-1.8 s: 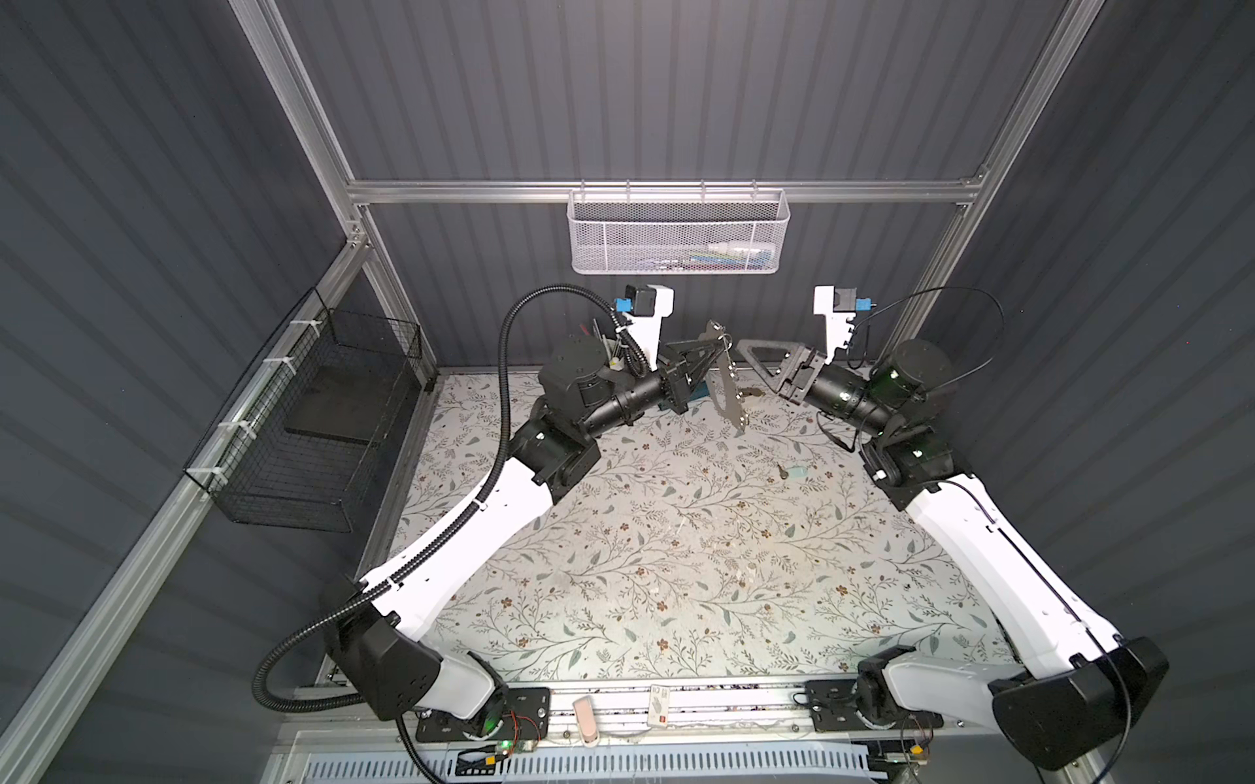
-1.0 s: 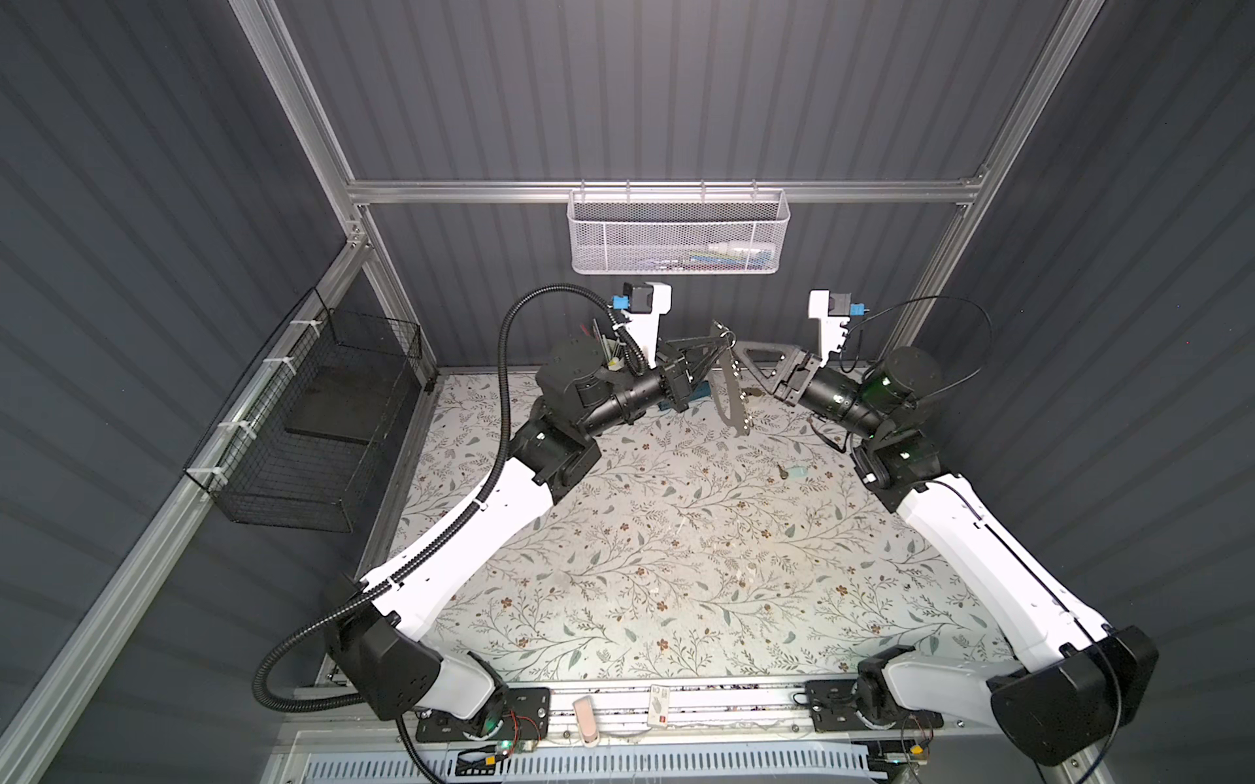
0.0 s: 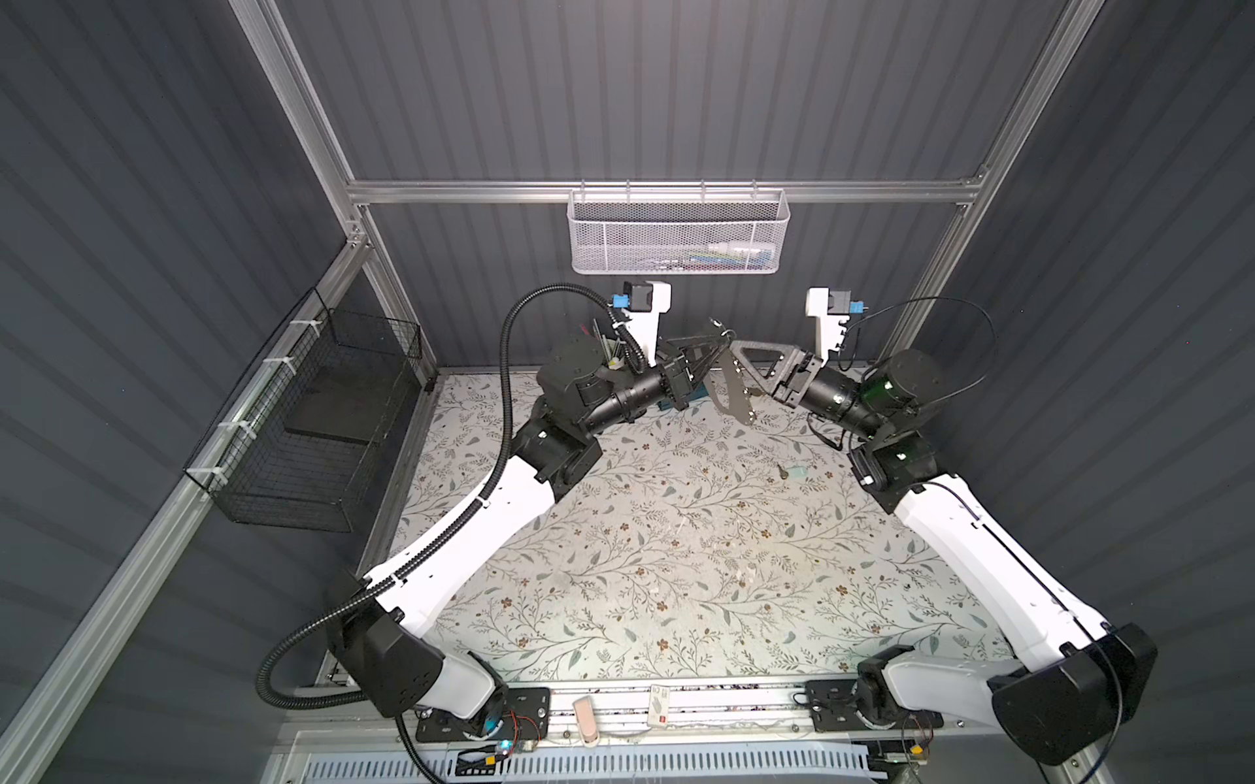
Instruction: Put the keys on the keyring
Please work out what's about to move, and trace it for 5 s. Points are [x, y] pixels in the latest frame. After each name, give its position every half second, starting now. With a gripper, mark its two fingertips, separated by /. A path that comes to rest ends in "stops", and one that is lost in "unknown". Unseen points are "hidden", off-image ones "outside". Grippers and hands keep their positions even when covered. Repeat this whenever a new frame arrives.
large metal keyring: [730, 382] [730, 385] [730, 387] [725, 397] [718, 418] [720, 425] [720, 418] [721, 410] stops
robot's left gripper: [728, 342]/[728, 342] [728, 341]/[728, 341] [727, 342]/[728, 342] [700, 346]/[707, 349] [711, 382]/[716, 386] [714, 391]/[718, 395] [719, 391]/[719, 391] [717, 383]/[717, 384] [723, 368]/[723, 369] stops
robot's right gripper: [731, 346]/[731, 345] [731, 341]/[731, 341] [731, 340]/[731, 340] [732, 362]/[732, 362] [729, 383]/[729, 383] [724, 390]/[724, 390] [724, 390]/[725, 390] [740, 384]/[743, 383] [741, 364]/[742, 364] [730, 366]/[731, 366] [729, 367]/[729, 367]

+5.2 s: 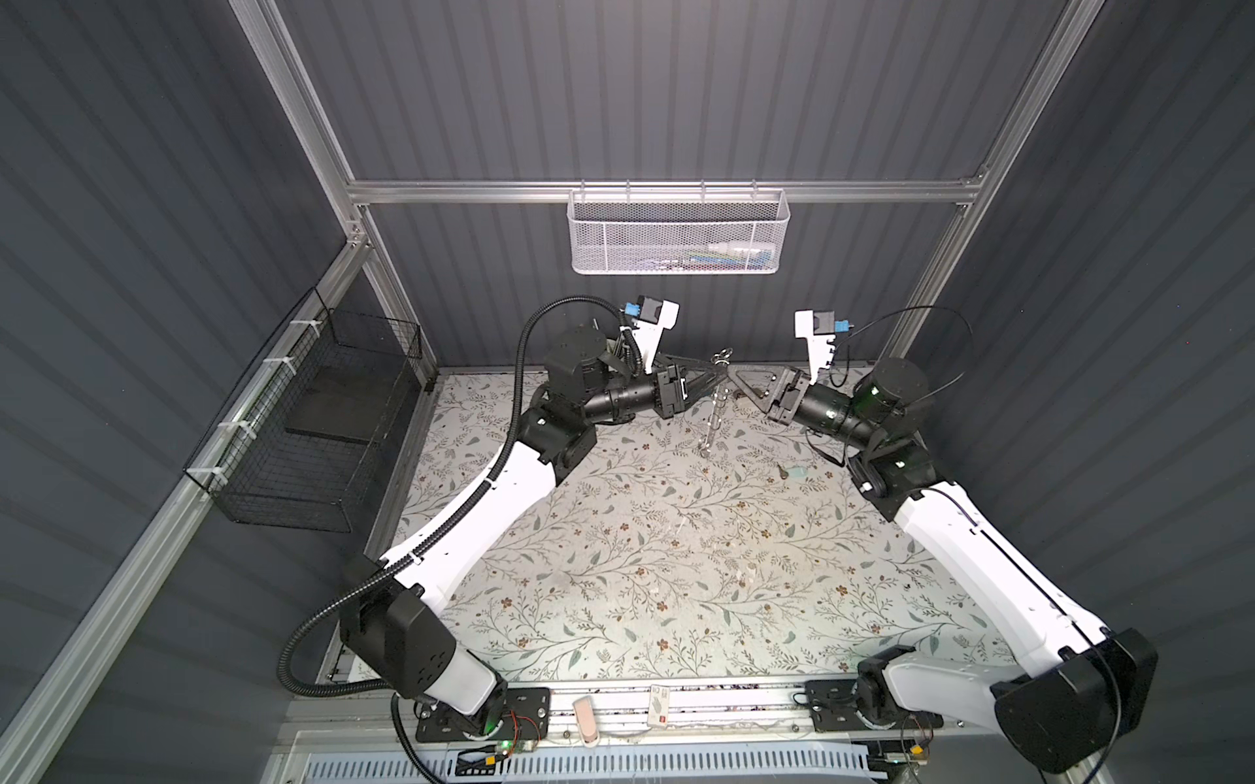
large metal keyring: [718, 406] [718, 418] [717, 426] [714, 428] [717, 430] [726, 431] [729, 427] stops
robot's left gripper: [716, 368]/[723, 371] [681, 356]/[689, 362] [706, 377]/[712, 381] [723, 389]/[727, 392] [725, 390]/[726, 391] [729, 391]/[729, 391] [727, 379]/[727, 379] stops
robot's right gripper: [728, 369]/[728, 369] [735, 382]/[735, 382] [734, 390]/[734, 390] [730, 393]/[730, 393] [730, 393]/[730, 393] [729, 393]/[735, 387] [750, 384]/[754, 383] [742, 375]/[745, 373] stops

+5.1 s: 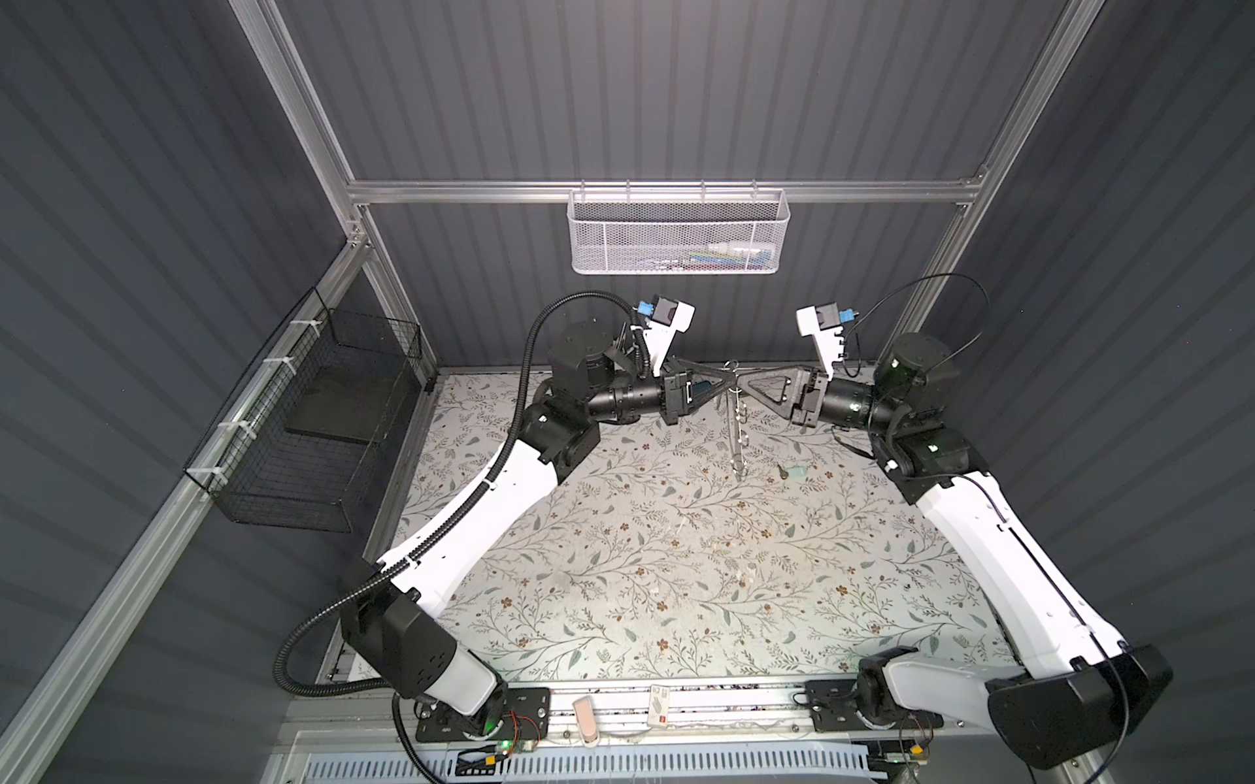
large metal keyring: [737, 423] [726, 427] [741, 423] [768, 439] [791, 457] [806, 473] [808, 480] [800, 484] [792, 484] [769, 462] [753, 449]
key with mint tag: [792, 472] [792, 472] [792, 472] [792, 472] [792, 472] hidden hidden hidden hidden hidden [622, 535]
robot's left gripper: [735, 380]/[736, 380] [725, 373]/[735, 380] [660, 340]/[682, 348] [677, 395]/[699, 396] [737, 463]/[757, 460] [784, 473]/[802, 468] [793, 464]/[810, 459] [784, 471]/[801, 466] [731, 494]/[750, 489] [639, 529]/[661, 523] [608, 522]/[629, 518]
robot's right gripper: [738, 382]/[738, 381] [737, 384]/[737, 384] [753, 387]/[753, 387] [782, 407]/[782, 407] [816, 428]/[816, 428] [827, 445]/[827, 445] [830, 450]/[830, 450] [829, 454]/[829, 454] [815, 451]/[815, 451] [787, 426]/[787, 426] [774, 414]/[774, 414]

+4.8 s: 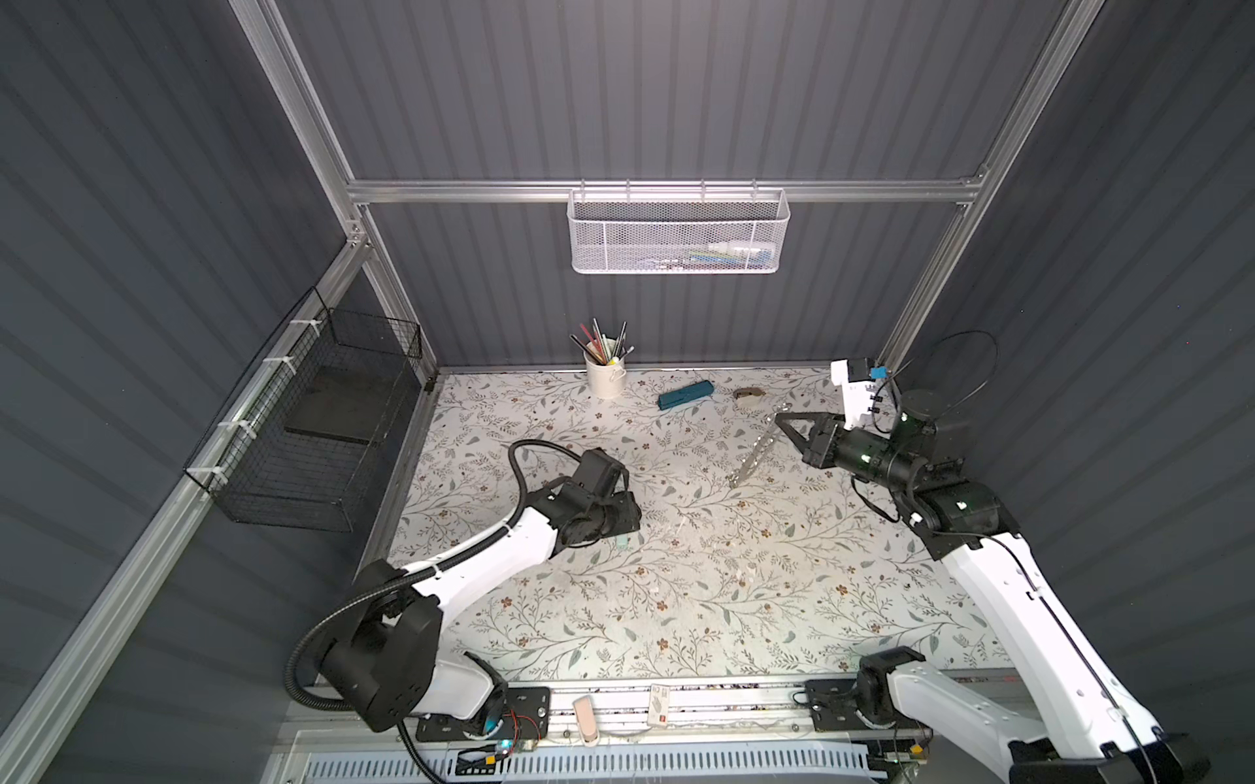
robot's left gripper: [614, 520]/[638, 514] [613, 521]/[626, 520] [616, 519]/[625, 519] [618, 520]/[626, 520] [621, 526]/[629, 526] [614, 510]/[622, 510] [616, 520]/[622, 520] [617, 523]/[622, 523] [619, 526]/[622, 526] [624, 524]/[624, 524] [632, 469]/[632, 469]

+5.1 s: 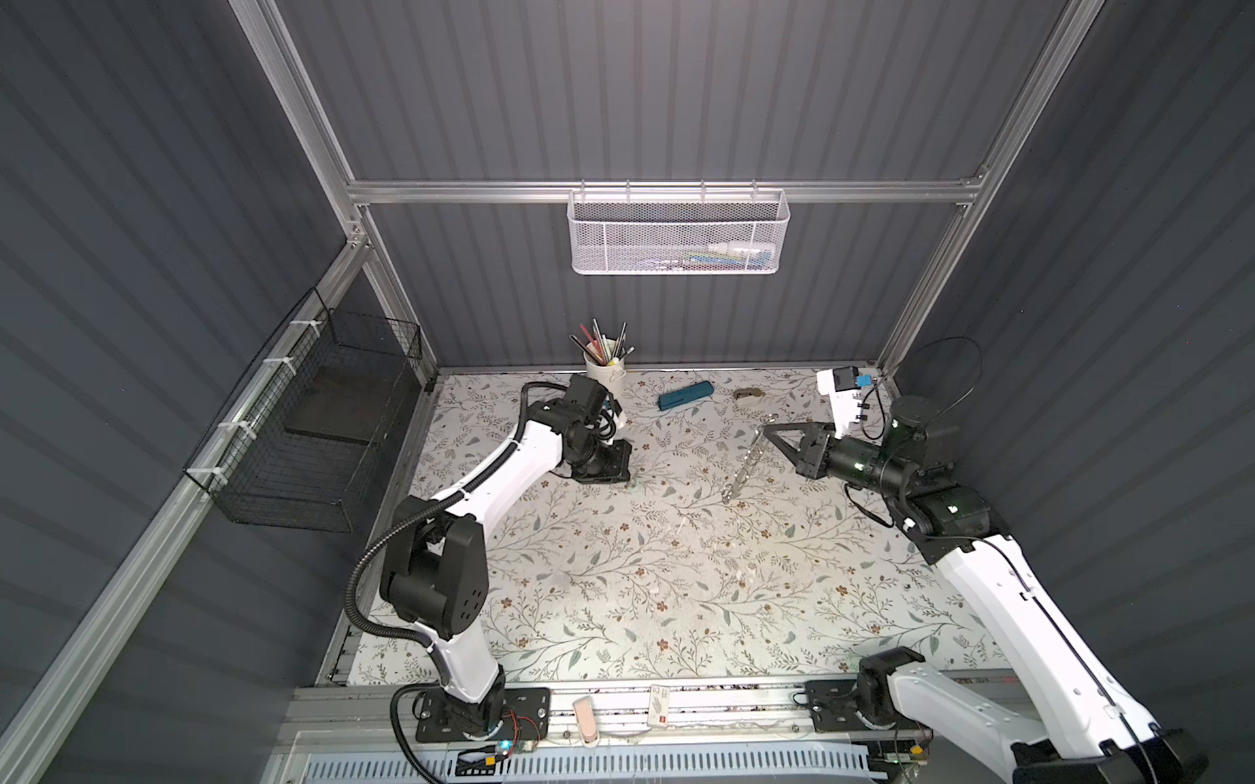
robot's left gripper: [629, 479]/[629, 479] [631, 506]/[631, 506] [607, 517]/[613, 518] [588, 536]/[595, 534] [592, 533]/[598, 529] [591, 537]/[598, 532] [592, 536]/[598, 532] [595, 529]/[595, 529] [586, 508]/[586, 508] [628, 525]/[628, 525] [643, 553]/[643, 553]

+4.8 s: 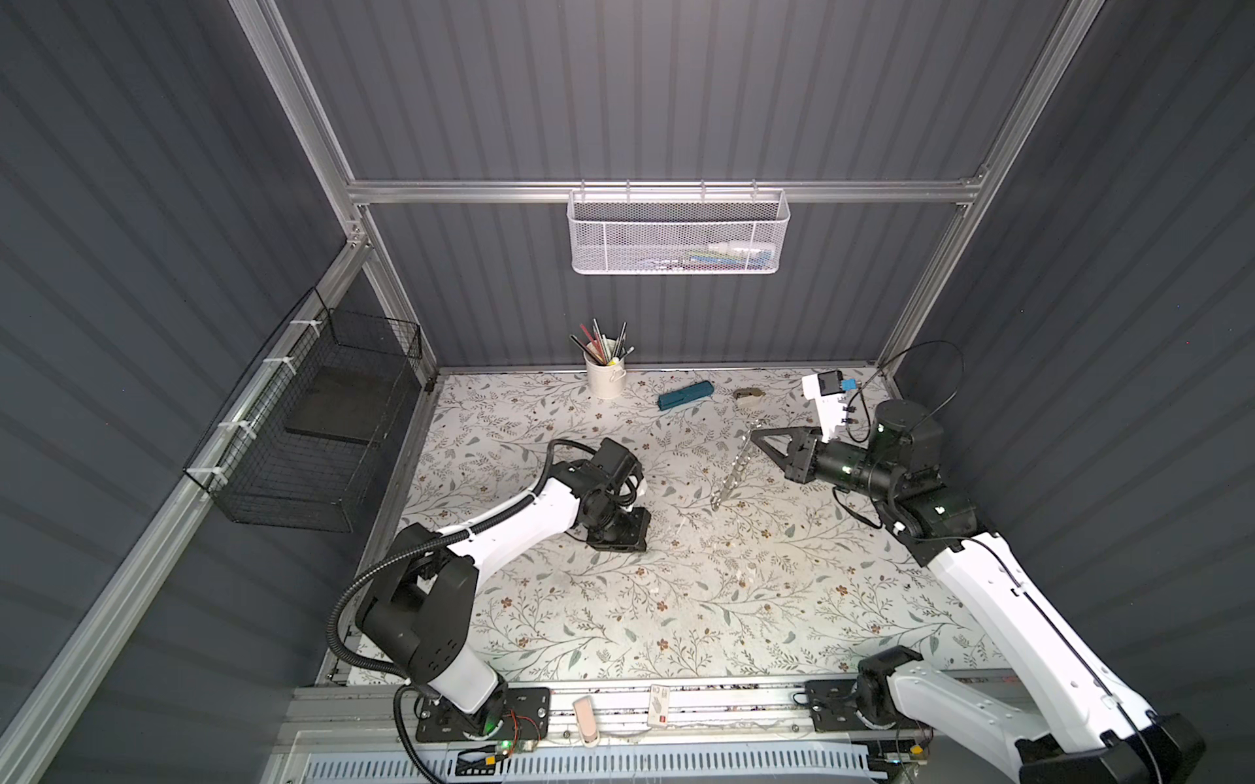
robot's left gripper: [644, 549]/[644, 549] [639, 550]/[639, 550] [633, 538]/[633, 538] [629, 533]/[636, 533] [616, 521]/[627, 518] [626, 524]/[637, 521] [625, 533]/[635, 532] [631, 524]/[638, 522] [630, 530]/[637, 529] stops

